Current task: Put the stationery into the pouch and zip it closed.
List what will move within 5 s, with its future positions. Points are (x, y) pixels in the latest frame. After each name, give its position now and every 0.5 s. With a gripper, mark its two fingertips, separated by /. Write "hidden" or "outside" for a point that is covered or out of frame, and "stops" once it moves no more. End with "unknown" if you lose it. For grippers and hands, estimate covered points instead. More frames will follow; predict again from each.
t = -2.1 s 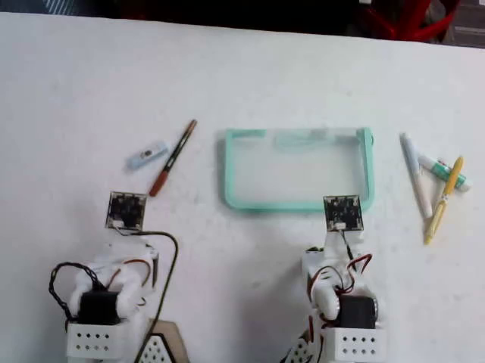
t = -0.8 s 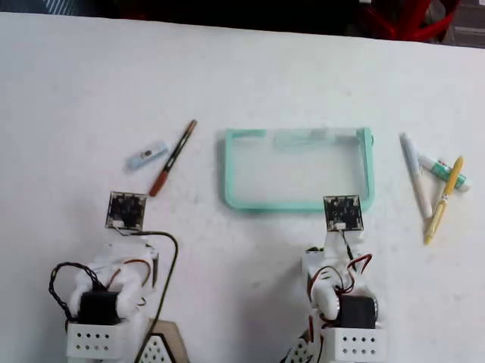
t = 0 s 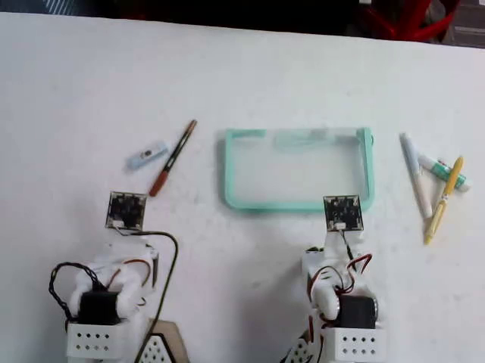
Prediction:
left gripper: (127, 248)/(132, 249) (127, 248)/(132, 249) (127, 248)/(132, 249) (127, 248)/(132, 249) (127, 248)/(132, 249) (127, 248)/(132, 249) (126, 248)/(132, 249) (126, 248)/(131, 249) (121, 246)/(126, 247) (112, 224)/(117, 224) (109, 177)/(114, 177)
right gripper: (322, 247)/(329, 247) (322, 247)/(329, 247) (322, 247)/(329, 247) (322, 247)/(329, 247) (322, 247)/(329, 247) (306, 247)/(313, 247) (302, 248)/(309, 247) (299, 249)/(305, 248) (302, 248)/(309, 247) (311, 247)/(318, 246) (311, 247)/(318, 246)

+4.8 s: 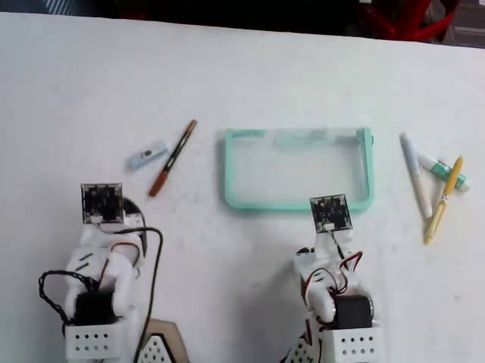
left gripper: (111, 194)/(116, 194) (105, 151)/(110, 151) (133, 151)/(138, 151) (147, 158)/(151, 159) (152, 164)/(156, 165) (156, 166)/(160, 168) (160, 168)/(164, 169) stops
right gripper: (311, 247)/(318, 246) (311, 247)/(318, 246) (311, 247)/(318, 246) (312, 202)/(319, 202) (331, 186)/(341, 184) (363, 208)/(377, 203) (380, 222)/(396, 215) (383, 207)/(398, 202) (385, 192)/(400, 188) (365, 153)/(377, 150) (361, 147)/(373, 144)

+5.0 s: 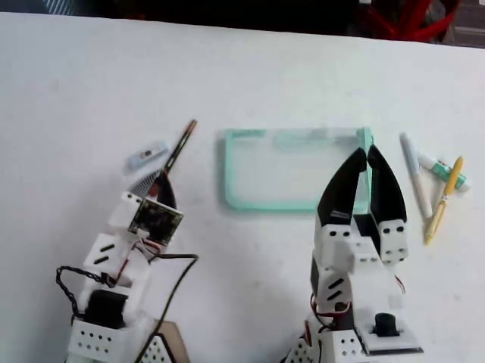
left gripper: (160, 169)/(164, 169) (161, 169)/(167, 171) (165, 173)/(184, 177) (160, 174)/(183, 180) (139, 171)/(155, 175) (135, 160)/(155, 159) (143, 168)/(165, 169) (147, 173)/(168, 175) (159, 176)/(178, 180) (158, 178)/(176, 183) (156, 177)/(174, 182)
right gripper: (361, 147)/(373, 144) (320, 139)/(328, 137) (311, 162)/(318, 161) (306, 176)/(313, 176) (307, 177)/(314, 177) (307, 178)/(313, 178) (307, 178)/(313, 178) (314, 177)/(326, 174) (321, 162)/(341, 156) (372, 135)/(397, 137) (377, 141)/(398, 146)

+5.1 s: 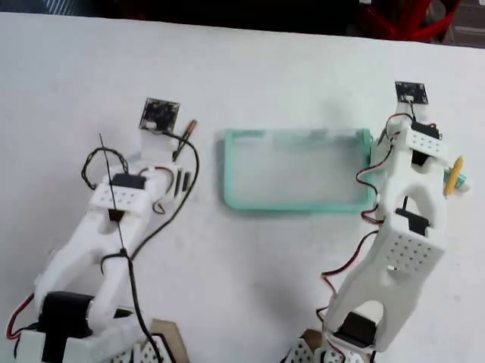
clear pouch with teal trim: (298, 170) (264, 175) (224, 178) (221, 178) (221, 178) (221, 178) (222, 178) (267, 155) (339, 157) (276, 138) (323, 138)
red and black pen: (173, 158) (173, 158) hidden hidden hidden hidden hidden hidden hidden (147, 152) (147, 152)
light blue eraser: (148, 155) (144, 155) (136, 155) stops
left gripper: (156, 177)/(174, 182) (156, 177)/(174, 182) (156, 177)/(174, 182) (156, 177)/(174, 182) (156, 177)/(174, 182) (156, 177)/(174, 182) (156, 177)/(174, 182) (157, 178)/(175, 183) (153, 175)/(174, 180) (144, 163)/(207, 168) (174, 180)/(230, 203)
right gripper: (375, 144)/(396, 149) (345, 144)/(363, 147) (309, 142)/(328, 141) (308, 139)/(327, 138) (311, 142)/(325, 142) (309, 146)/(317, 146) (310, 136)/(318, 136) (351, 59)/(361, 59) (366, 35)/(381, 35) (347, 30)/(364, 30) (331, 37)/(347, 38)

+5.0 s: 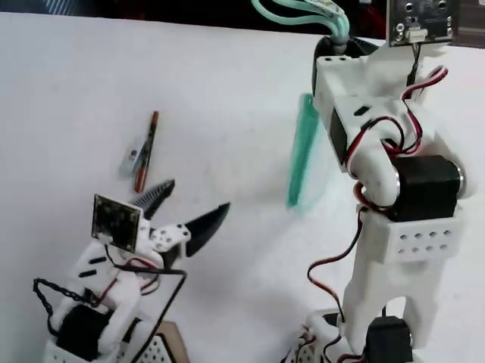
clear pouch with teal trim: (323, 138) (305, 135) (300, 137) (292, 138) (283, 139) (276, 143) (269, 150) (259, 158) (243, 169) (239, 174) (234, 172)
left gripper: (174, 180)/(230, 203) (181, 192)/(236, 222) (175, 196)/(233, 228) (188, 186)/(243, 217) (206, 172)/(257, 201) (207, 158)/(256, 183) (207, 154)/(249, 171) (223, 162)/(245, 170) (212, 168)/(228, 170) (208, 168)/(243, 182) (210, 170)/(240, 182)
right gripper: (331, 37)/(347, 38) (310, 24)/(327, 25) (308, 25)/(325, 26) (307, 27)/(324, 29) (307, 29)/(322, 33) (296, 43)/(311, 48) (279, 66)/(293, 70) (264, 90)/(279, 91) (284, 93)/(298, 94) (289, 100)/(303, 101) (279, 101)/(292, 101)

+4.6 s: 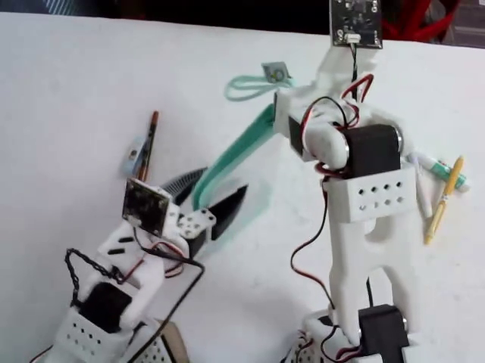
clear pouch with teal trim: (239, 175) (233, 171) (227, 167) (224, 165) (223, 164) (223, 165) (221, 164) (222, 163) (221, 163) stops
left gripper: (208, 168)/(248, 185) (210, 170)/(238, 181) (212, 173)/(229, 178) (213, 173)/(225, 177) (212, 173)/(224, 177) stops
right gripper: (289, 102)/(302, 103) (276, 100)/(289, 100) (263, 99)/(276, 97) (260, 110)/(282, 107) (254, 125)/(284, 120) (230, 140)/(255, 133) (227, 116)/(246, 115) (233, 112)/(246, 110) (221, 122)/(231, 119) (196, 140)/(206, 136) (183, 153)/(194, 148)

